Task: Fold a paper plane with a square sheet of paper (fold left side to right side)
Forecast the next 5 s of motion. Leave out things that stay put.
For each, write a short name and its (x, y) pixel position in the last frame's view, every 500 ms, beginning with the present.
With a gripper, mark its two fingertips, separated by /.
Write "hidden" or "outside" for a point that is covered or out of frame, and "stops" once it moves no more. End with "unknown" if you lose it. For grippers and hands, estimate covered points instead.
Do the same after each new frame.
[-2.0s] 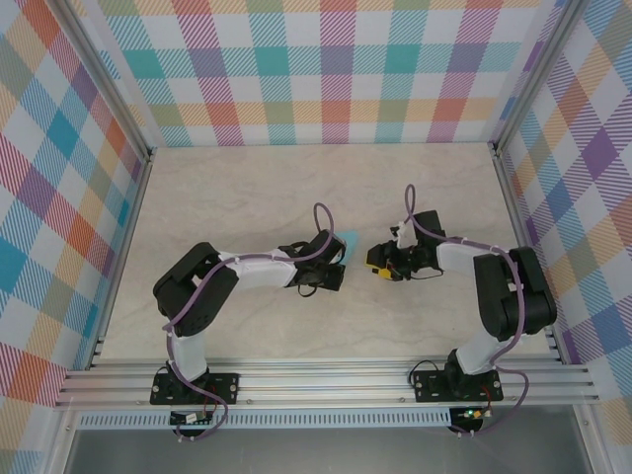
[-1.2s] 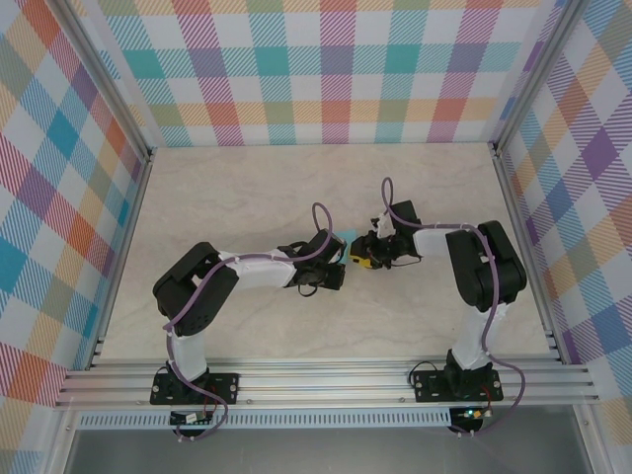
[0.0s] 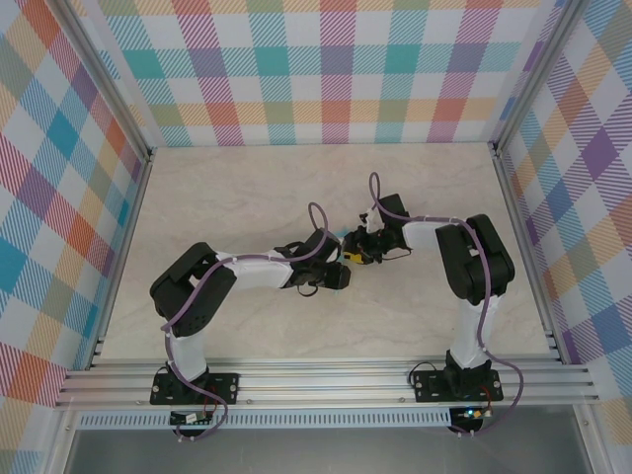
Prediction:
robot's left gripper: (336, 276)/(345, 278) (335, 270)/(347, 271) (325, 256)/(338, 254) (330, 256)/(338, 254) (330, 256)/(337, 254) (319, 247)/(328, 244) (328, 251)/(336, 248) (333, 245)/(334, 245) (330, 246)/(330, 246) stops
robot's right gripper: (338, 252)/(344, 257) (338, 253)/(344, 257) (338, 253)/(344, 258) (338, 253)/(345, 258) (338, 253)/(345, 258) (338, 254)/(344, 258) (338, 254)/(344, 258) (338, 254)/(344, 258) (338, 254)/(345, 258) (335, 270)/(344, 270) (329, 282)/(339, 279)

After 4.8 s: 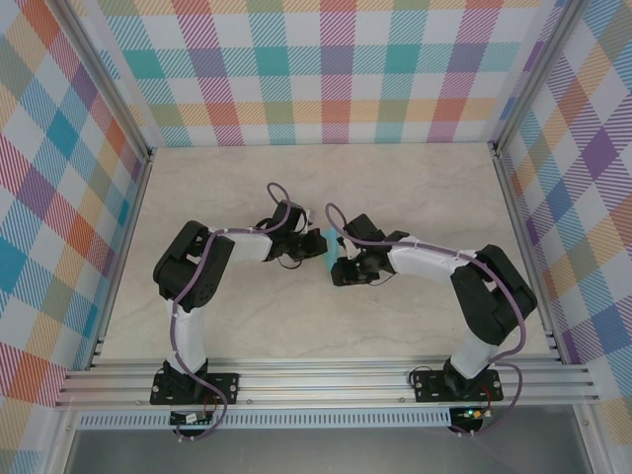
robot's right gripper: (336, 280)/(345, 279) (328, 283)/(337, 278) (333, 277)/(341, 273) (336, 277)/(342, 274) (338, 276)/(340, 275) (338, 277)/(341, 275) (338, 275)/(343, 272) (336, 272)/(342, 269) (339, 271)/(339, 271) (334, 281)/(346, 274) (352, 263)/(362, 261)

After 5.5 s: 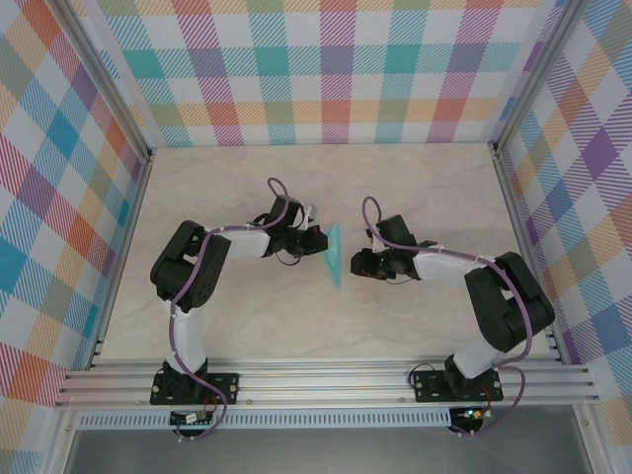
robot's right gripper: (352, 268)/(360, 269) (349, 271)/(356, 272) (343, 263)/(349, 265) (338, 262)/(343, 264) (335, 270)/(339, 271) (329, 276)/(332, 277) (330, 278)/(333, 279) (331, 277)/(335, 278) (331, 282)/(334, 283) (331, 286)/(335, 287) (333, 288)/(336, 288)

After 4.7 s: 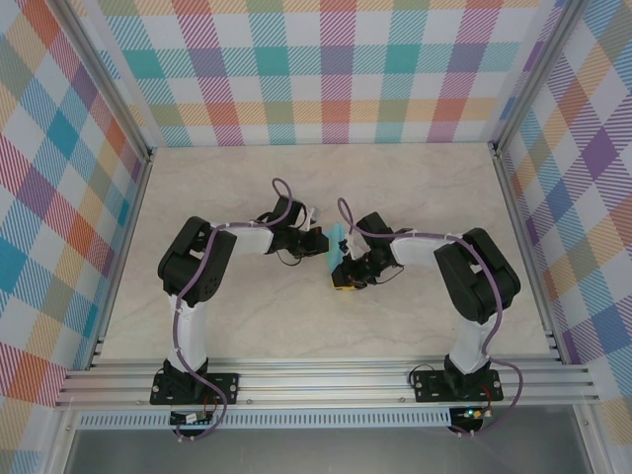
robot's right gripper: (332, 287)/(336, 288) (332, 288)/(336, 289) (332, 274)/(337, 275) (328, 275)/(332, 276) (329, 278)/(333, 279) (332, 270)/(336, 271) (336, 238)/(338, 239) (334, 240)/(336, 241) (337, 245)/(339, 246) (336, 261)/(339, 262) (332, 262)/(334, 263)

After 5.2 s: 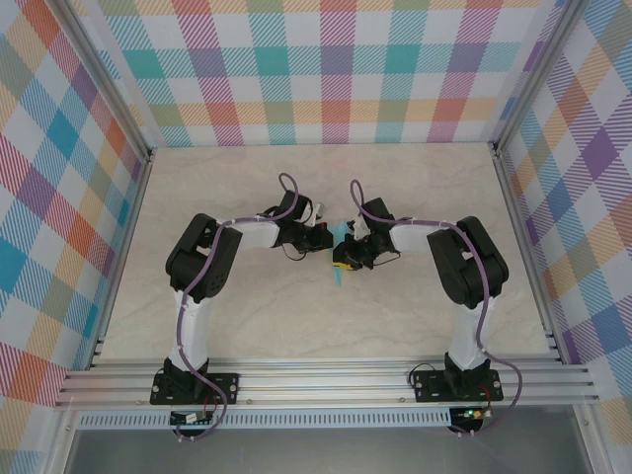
robot's left gripper: (334, 245)/(334, 245) (334, 246)/(334, 246) (334, 246)/(334, 246) (334, 245)/(334, 245) (323, 243)/(329, 241) (335, 268)/(339, 267) (345, 270)/(348, 269) (339, 274)/(342, 273) stops
robot's right gripper: (332, 263)/(334, 265) (332, 263)/(335, 264) (340, 242)/(343, 243) (339, 248)/(341, 250) (340, 249)/(342, 251) (340, 250)/(342, 251) (339, 250)/(342, 251) (340, 250)/(342, 251) (343, 249)/(343, 249) (342, 258)/(342, 258) (339, 253)/(339, 253)

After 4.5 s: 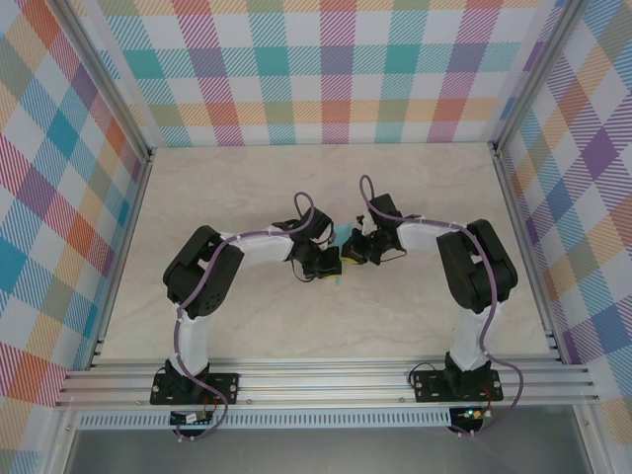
robot's left gripper: (339, 275)/(339, 275) (339, 275)/(339, 275) (339, 275)/(339, 275) (339, 273)/(339, 273) (339, 273)/(339, 273) (340, 273)/(340, 273) (340, 273)/(340, 273) (345, 262)/(347, 262) (348, 273)/(349, 273) (346, 277)/(347, 277) (345, 280)/(346, 280)
robot's right gripper: (342, 257)/(342, 257) (339, 253)/(339, 253) (343, 242)/(343, 242) (344, 235)/(344, 235) (349, 218)/(349, 218) (358, 206)/(358, 206) (341, 239)/(341, 240) stops

